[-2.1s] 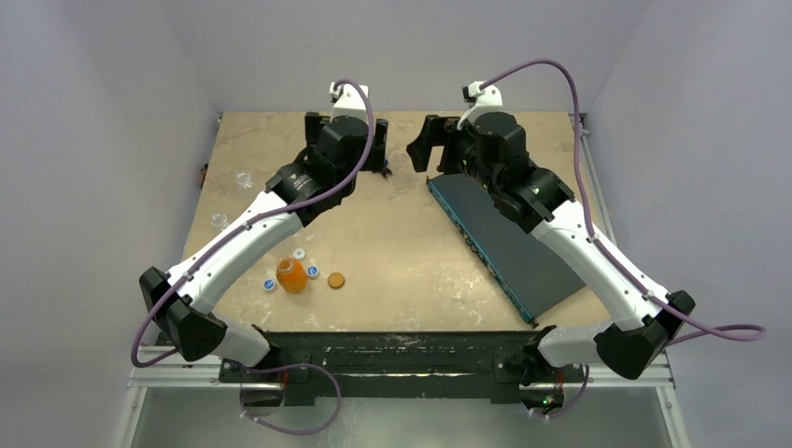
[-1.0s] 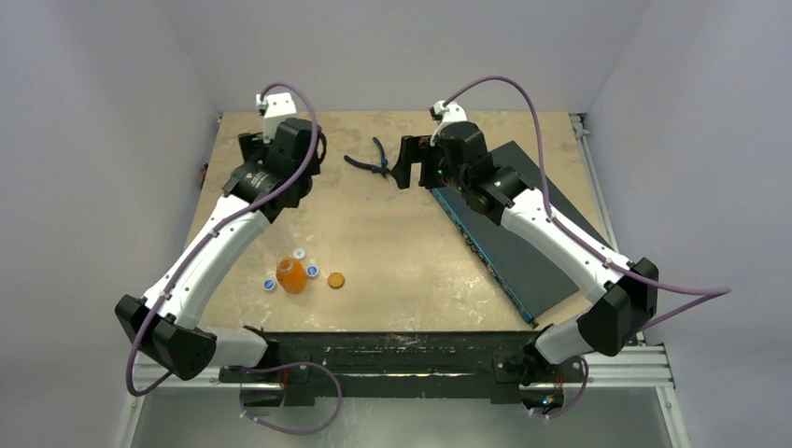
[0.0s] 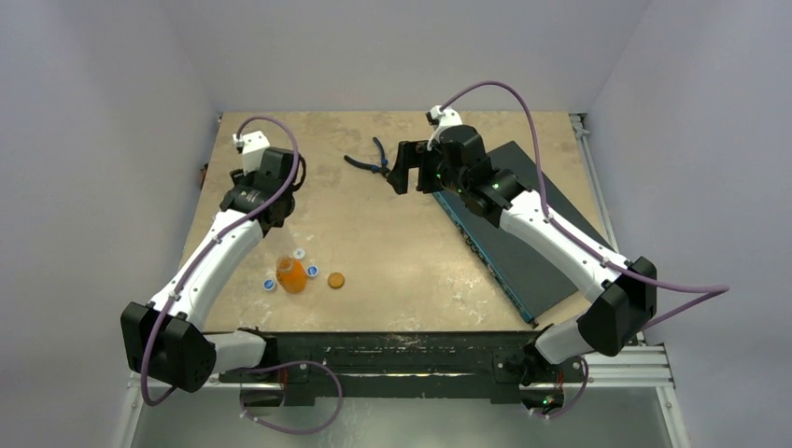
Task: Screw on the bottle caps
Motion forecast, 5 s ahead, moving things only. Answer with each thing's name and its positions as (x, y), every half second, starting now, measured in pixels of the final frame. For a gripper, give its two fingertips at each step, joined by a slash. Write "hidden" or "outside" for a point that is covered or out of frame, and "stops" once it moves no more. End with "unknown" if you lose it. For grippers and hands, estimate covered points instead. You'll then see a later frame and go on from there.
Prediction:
clear plastic bottle: hidden hidden hidden (356, 177) (357, 177) (359, 177) (359, 179) (361, 153) (359, 140) (359, 134) (354, 140)
robot's left gripper: (250, 201)/(268, 195) (255, 200)/(266, 196) (297, 145)/(308, 144) (341, 148)/(350, 148) (344, 149)/(354, 149) (347, 145)/(356, 146) (339, 143)/(368, 146) (324, 116)/(357, 129) (342, 134)/(368, 143) (352, 133)/(370, 139) (360, 139)/(368, 141)
robot's right gripper: (390, 176)/(425, 171) (390, 177)/(424, 172) (377, 180)/(409, 168) (367, 211)/(392, 189) (367, 216)/(391, 193) (368, 217)/(384, 199) (364, 215)/(373, 206) (356, 190)/(365, 184) (349, 179)/(357, 176) stops

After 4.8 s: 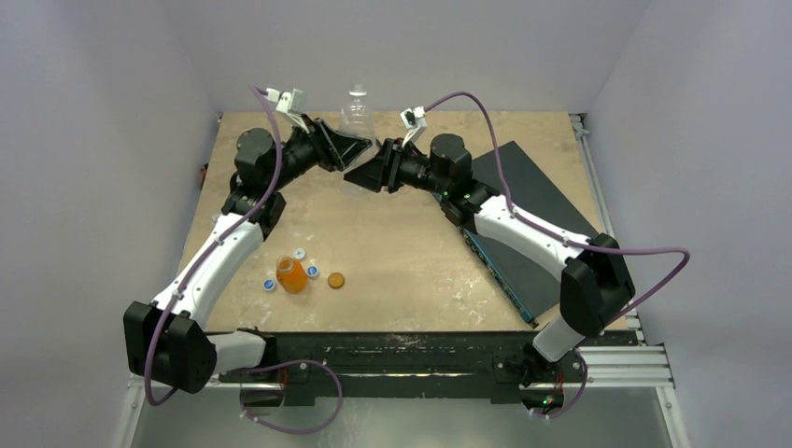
clear plastic bottle: (359, 137) (344, 147) (300, 132) (283, 133) (279, 134) (279, 134) (282, 134) (321, 165) (335, 181) stops
robot's left gripper: (359, 137)/(369, 140) (350, 145)/(360, 148) (293, 131)/(308, 132) (277, 133)/(294, 132) (275, 133)/(291, 132) (273, 133)/(290, 132) (274, 134)/(291, 133) (320, 156)/(334, 158) (339, 178)/(351, 182) stops
robot's right gripper: (347, 175)/(356, 173) (350, 182)/(376, 178) (346, 235)/(368, 226) (322, 259)/(339, 247) (311, 270)/(324, 258) (307, 275)/(320, 262) (311, 271)/(320, 262) (360, 244)/(369, 239) (378, 247)/(398, 239) (382, 241)/(397, 235) (390, 237)/(397, 234)

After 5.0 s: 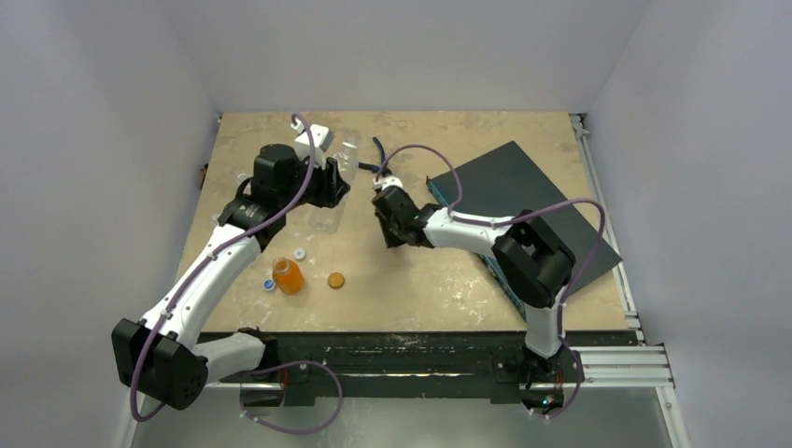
clear plastic bottle: (334, 186) (357, 207) (358, 212) (360, 218) (362, 220) (365, 216) (366, 212) (372, 203) (377, 196) (381, 193) (378, 220)
blue and white bottle cap: hidden (411, 170) (399, 179) (388, 189) (387, 194) (389, 191) (389, 187) (394, 177) (398, 169) (402, 165) (399, 185)
robot's left gripper: (336, 182)/(348, 187) (354, 206)/(364, 216) (360, 214)/(367, 227) (359, 217)/(366, 229) (359, 217)/(367, 229) (363, 216)/(371, 228) (359, 207)/(368, 219) (366, 197)/(377, 207) (377, 189)/(389, 199) (381, 192)/(390, 203) (386, 210)/(390, 223)
robot's right gripper: (390, 236)/(398, 233) (414, 169)/(419, 168) (403, 185)/(405, 184) (388, 190)/(391, 188) (388, 193)/(392, 191) (391, 195)/(396, 193) (391, 185)/(397, 187) (397, 171)/(404, 175) (391, 150)/(418, 160) (403, 143)/(434, 134) (395, 179)/(408, 158)

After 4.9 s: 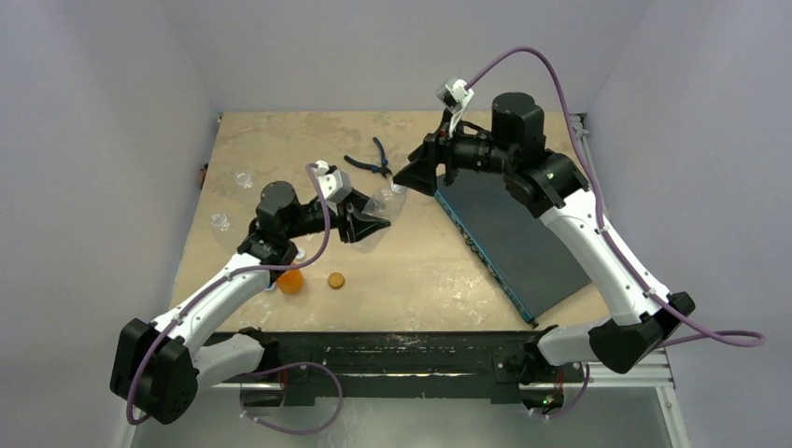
clear plastic bottle: (377, 219) (378, 222) (379, 224) (379, 224) (376, 219) (384, 184) (390, 175) (384, 183) (376, 210) (377, 232) (377, 233)
blue and white bottle cap: (398, 184) (399, 186) (400, 187) (400, 187) (396, 181) (403, 155) (409, 147) (404, 152) (397, 175) (397, 194) (397, 193)
robot's left gripper: (385, 207)/(390, 220) (387, 215)/(389, 228) (387, 215)/(389, 228) (387, 215)/(389, 228) (384, 207)/(389, 218) (382, 178)/(394, 187) (386, 173)/(398, 182) (375, 175)/(386, 184) (382, 211)/(387, 223) (385, 222)/(388, 234) (385, 222)/(388, 234)
robot's right gripper: (395, 176)/(409, 156) (398, 187)/(409, 166) (398, 187)/(407, 170) (397, 188)/(402, 177) (394, 178)/(401, 171) (398, 148)/(408, 147) (391, 145)/(416, 147) (400, 136)/(435, 131) (398, 178)/(413, 161) (393, 196)/(404, 177) (395, 196)/(405, 181)

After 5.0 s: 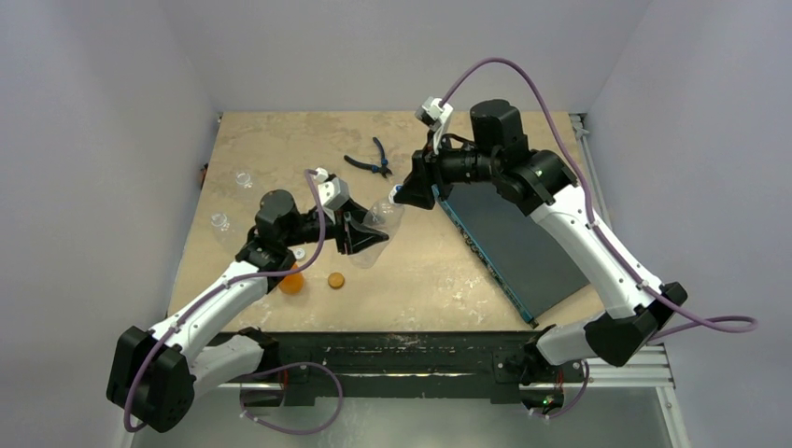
clear plastic bottle: (377, 233) (378, 212) (378, 194) (380, 180) (381, 196) (380, 226) (381, 232) (381, 231) (379, 220) (385, 204) (388, 189)
blue and white bottle cap: (397, 193) (395, 179) (393, 166) (394, 151) (400, 164) (402, 192) (402, 198) (402, 197) (400, 185) (402, 176) (410, 164)
robot's left gripper: (385, 222)/(388, 234) (384, 218)/(388, 230) (379, 190)/(390, 200) (380, 183)/(392, 192) (386, 195)/(394, 205) (387, 220)/(389, 232) (389, 227)/(390, 239) (389, 227)/(390, 239) (387, 208)/(393, 218) (380, 199)/(391, 208) (385, 189)/(396, 200)
robot's right gripper: (395, 196)/(405, 181) (394, 193)/(400, 185) (391, 161)/(401, 159) (374, 157)/(403, 156) (391, 151)/(425, 144) (406, 187)/(422, 172) (401, 203)/(412, 189) (401, 201)/(407, 193) (397, 178)/(405, 174) (399, 171)/(409, 171) (382, 161)/(416, 162)

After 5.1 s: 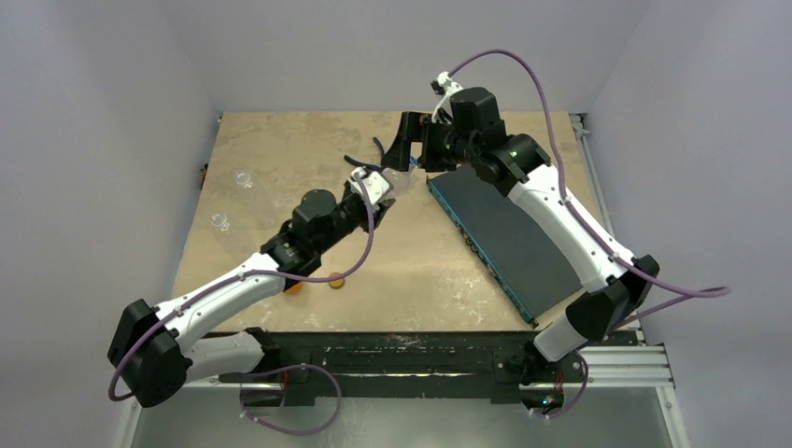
clear plastic bottle: (389, 187) (381, 218) (380, 238) (381, 226) (382, 213) (382, 201) (380, 209) (379, 217) (379, 226) (381, 232) (381, 233)
blue and white bottle cap: (412, 162) (403, 186) (403, 204) (402, 195) (400, 187) (398, 178) (398, 181) (398, 183) (400, 190) stops
robot's left gripper: (383, 186)/(393, 198) (385, 213)/(390, 225) (389, 232)/(391, 245) (390, 234)/(391, 246) (386, 217)/(391, 228) (379, 202)/(390, 212) (388, 196)/(399, 206) (377, 199)/(385, 210) (388, 221)/(390, 234) (390, 228)/(390, 240) (391, 228)/(391, 240)
robot's right gripper: (385, 159)/(418, 159) (404, 178)/(430, 160) (402, 209)/(413, 190) (399, 211)/(405, 199) (396, 192)/(403, 186) (394, 175)/(404, 174) (383, 168)/(417, 169) (421, 158)/(451, 147) (406, 201)/(419, 183) (395, 205)/(405, 189) (395, 201)/(401, 191)

